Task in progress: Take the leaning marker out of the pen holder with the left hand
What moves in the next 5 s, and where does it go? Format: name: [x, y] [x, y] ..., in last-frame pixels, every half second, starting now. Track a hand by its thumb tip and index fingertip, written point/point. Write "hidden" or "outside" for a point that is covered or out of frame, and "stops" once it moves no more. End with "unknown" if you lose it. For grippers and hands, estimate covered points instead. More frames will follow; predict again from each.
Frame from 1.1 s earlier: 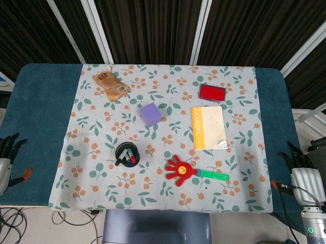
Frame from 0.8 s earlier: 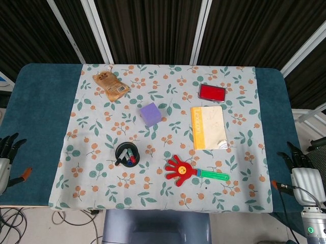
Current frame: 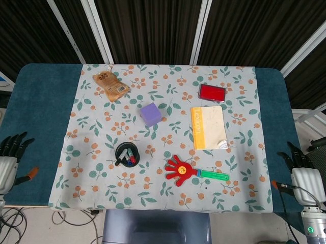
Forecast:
white marker with black cap: [121, 157] [121, 157] [121, 157] [121, 157] [121, 157] [122, 157] [122, 157] [117, 155] [96, 147] [89, 140] [100, 135]
left robot hand: [37, 167]/[35, 139] [78, 165]/[84, 145] [106, 170]/[114, 156] [115, 165]/[118, 157] [116, 164]/[120, 158] [119, 163]/[121, 159] [118, 164]/[120, 159] [113, 162]/[115, 158] [91, 157]/[92, 153] [87, 147]/[86, 144] [99, 138]/[99, 135]

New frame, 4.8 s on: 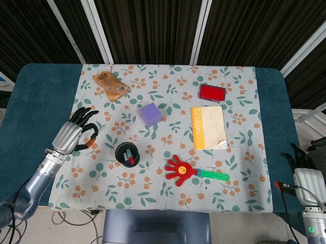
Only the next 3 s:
white marker with black cap: [96, 135] [106, 134] [109, 137] [114, 144] [117, 149] stops
left robot hand: [95, 139]/[94, 136] [106, 137]/[106, 134] [108, 139]/[108, 137] [105, 145]/[109, 134] [87, 150]/[94, 130] [59, 160]/[61, 133] [39, 174]/[35, 143]

